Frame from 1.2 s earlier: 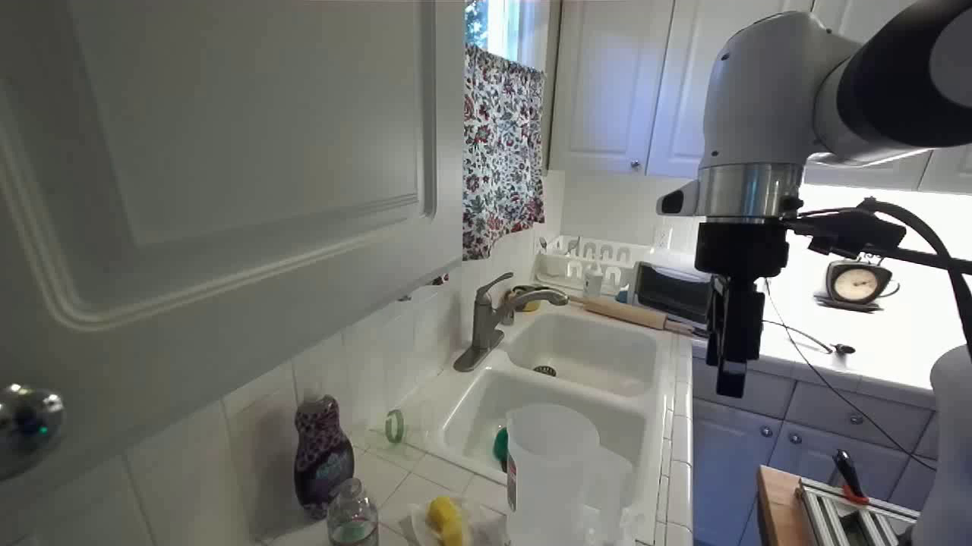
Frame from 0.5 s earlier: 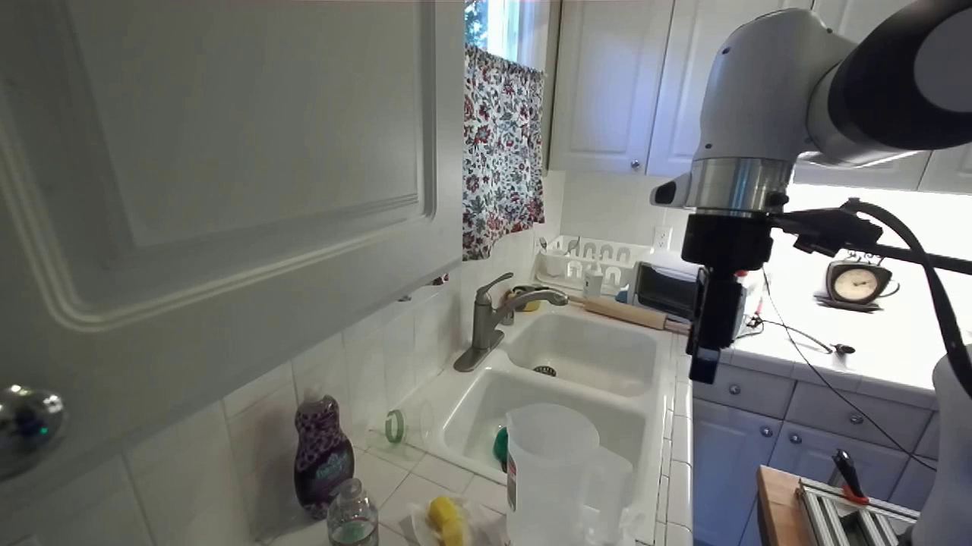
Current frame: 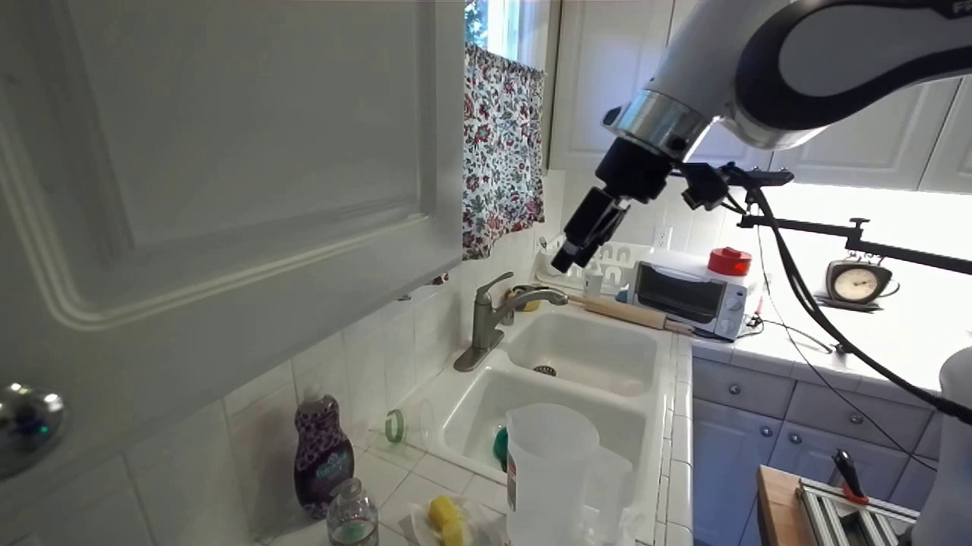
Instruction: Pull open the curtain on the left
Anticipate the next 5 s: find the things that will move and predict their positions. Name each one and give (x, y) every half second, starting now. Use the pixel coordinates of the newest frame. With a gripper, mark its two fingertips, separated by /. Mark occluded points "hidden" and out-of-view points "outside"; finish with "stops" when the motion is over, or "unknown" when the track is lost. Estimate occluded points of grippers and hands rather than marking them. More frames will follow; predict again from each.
gripper: (580, 266)/(561, 272) (507, 195)/(482, 199) (509, 169)/(485, 171) (507, 169)/(483, 170) (500, 146)/(476, 150) (493, 136)/(469, 138) (486, 117)/(461, 118) (466, 123)/(452, 123) (453, 117)/(452, 117) (448, 116)/(447, 116) (435, 115)/(434, 115)

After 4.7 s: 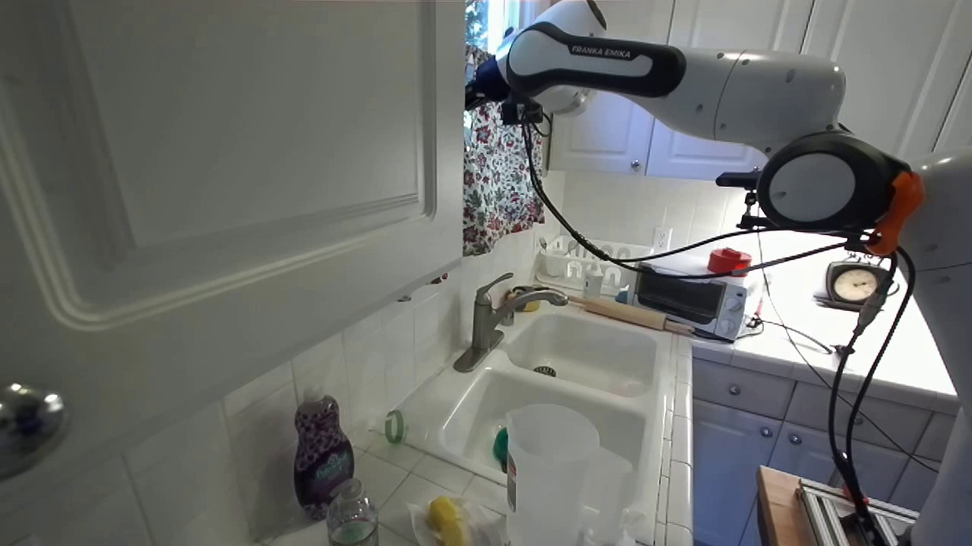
gripper: (443, 116)/(442, 116) (427, 113)/(426, 113) (414, 116)/(413, 117) (407, 124)/(406, 124) (407, 119)/(406, 119) (408, 122)/(408, 123) (413, 135)/(409, 139) (490, 140)/(475, 155) (556, 156)/(541, 179) (601, 170)/(590, 192) (607, 175)/(596, 193)

